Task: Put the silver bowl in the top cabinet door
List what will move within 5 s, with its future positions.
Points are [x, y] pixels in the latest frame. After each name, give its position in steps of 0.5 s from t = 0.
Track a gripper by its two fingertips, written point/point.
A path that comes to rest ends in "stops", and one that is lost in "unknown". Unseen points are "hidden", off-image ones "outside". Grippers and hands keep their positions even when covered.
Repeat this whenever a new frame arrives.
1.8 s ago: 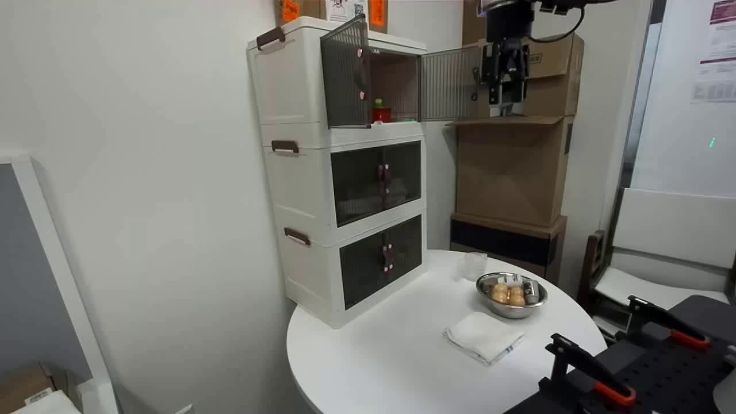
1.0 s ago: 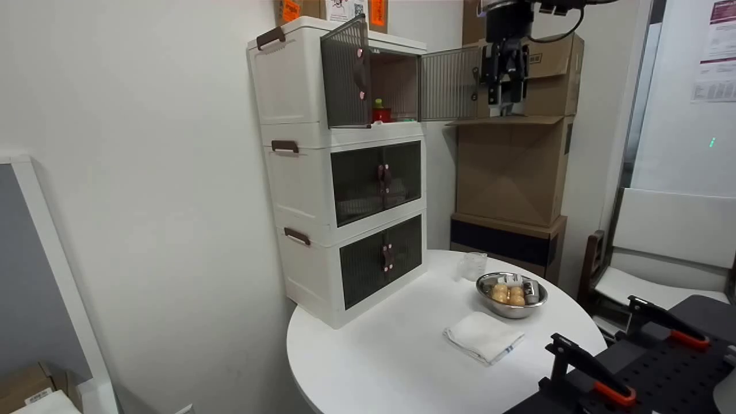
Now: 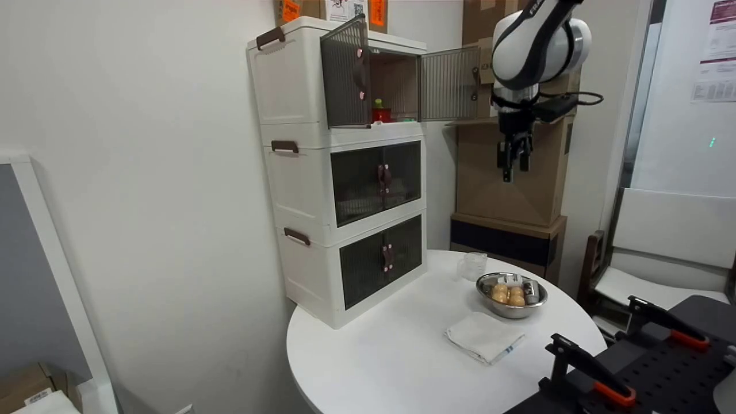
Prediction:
silver bowl with food: [511, 294] [511, 294] [511, 294] [511, 294] [511, 294] [511, 294] [511, 294] [510, 294] [508, 293] [496, 284] [482, 255]
gripper: [523, 170]/[508, 182] [530, 208]/[516, 221] [530, 212]/[516, 224] [514, 237]/[500, 250] [512, 261]/[499, 275] [510, 278]/[499, 293] [510, 291]/[501, 307] [504, 298]/[499, 311] [498, 306]/[497, 310] [488, 295]/[488, 296] [474, 270]/[474, 271]

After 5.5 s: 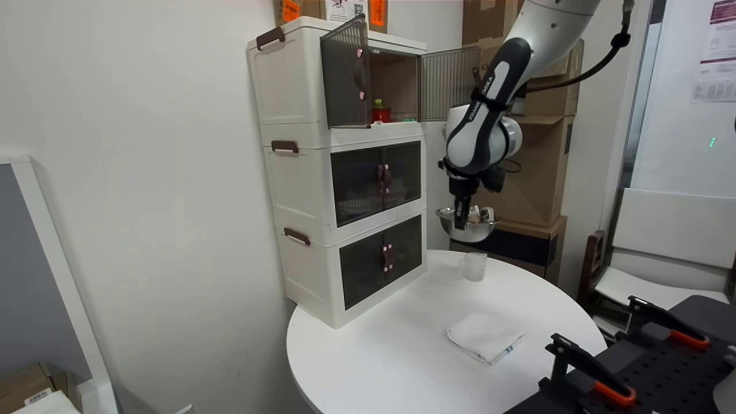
silver bowl with food: [468, 224] [452, 192] [433, 156] [419, 124] [404, 105] [377, 107] [354, 108] [346, 109] stops
gripper: [462, 231]/[462, 232] [451, 200]/[451, 200] [433, 157]/[433, 158] [425, 118]/[426, 119] [409, 105]/[409, 106] [379, 107]/[379, 108] [356, 109]/[357, 109] [347, 109]/[347, 109] [346, 109]/[347, 110] [348, 109]/[348, 110] [340, 108]/[340, 108]

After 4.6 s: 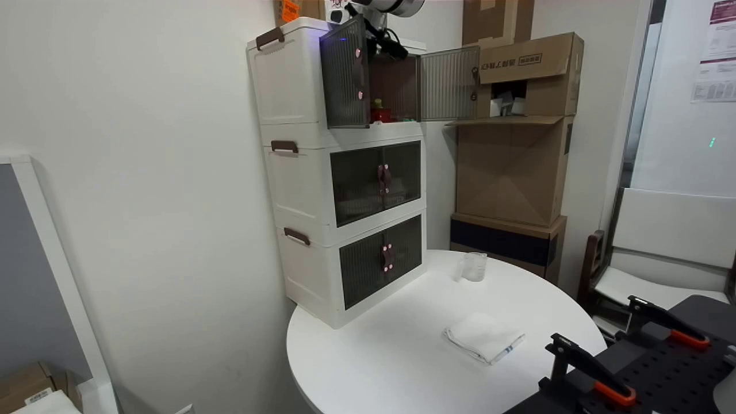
gripper: [347, 109]/[347, 110] [339, 107]/[339, 108] [344, 108]/[344, 108] [351, 109]/[351, 109] [353, 109]/[353, 110] [354, 108]/[354, 108] [355, 109]/[355, 109] [345, 109]/[345, 109] [343, 105]/[344, 110] [347, 99]/[350, 107] [392, 85]/[391, 93]

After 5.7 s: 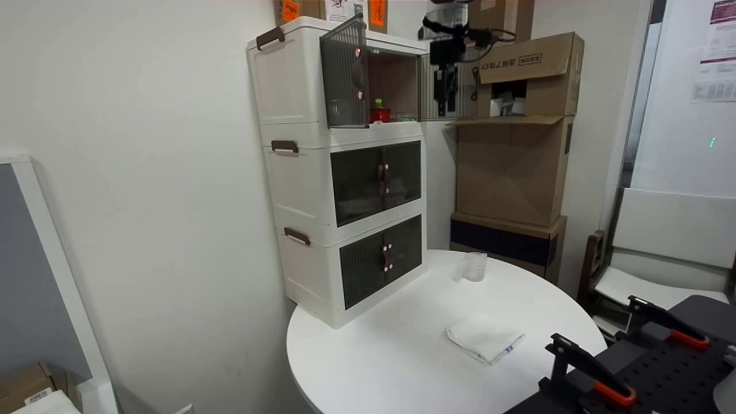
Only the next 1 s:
gripper: [452, 112]/[443, 119] [476, 164]/[454, 173] [484, 166]/[458, 173]

